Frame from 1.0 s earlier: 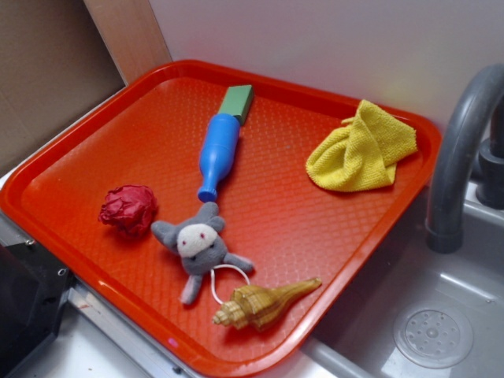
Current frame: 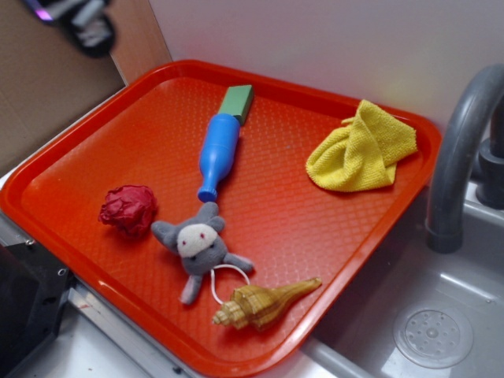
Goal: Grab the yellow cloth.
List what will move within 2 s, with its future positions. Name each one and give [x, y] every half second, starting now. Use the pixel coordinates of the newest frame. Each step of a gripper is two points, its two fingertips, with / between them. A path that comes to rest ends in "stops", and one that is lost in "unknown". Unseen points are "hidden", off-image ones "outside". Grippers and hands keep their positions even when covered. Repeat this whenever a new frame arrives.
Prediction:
black robot gripper: [43, 19]/[93, 52] [167, 71]/[227, 87] [258, 121]/[321, 143] [306, 130]/[364, 155] [335, 135]/[390, 161]

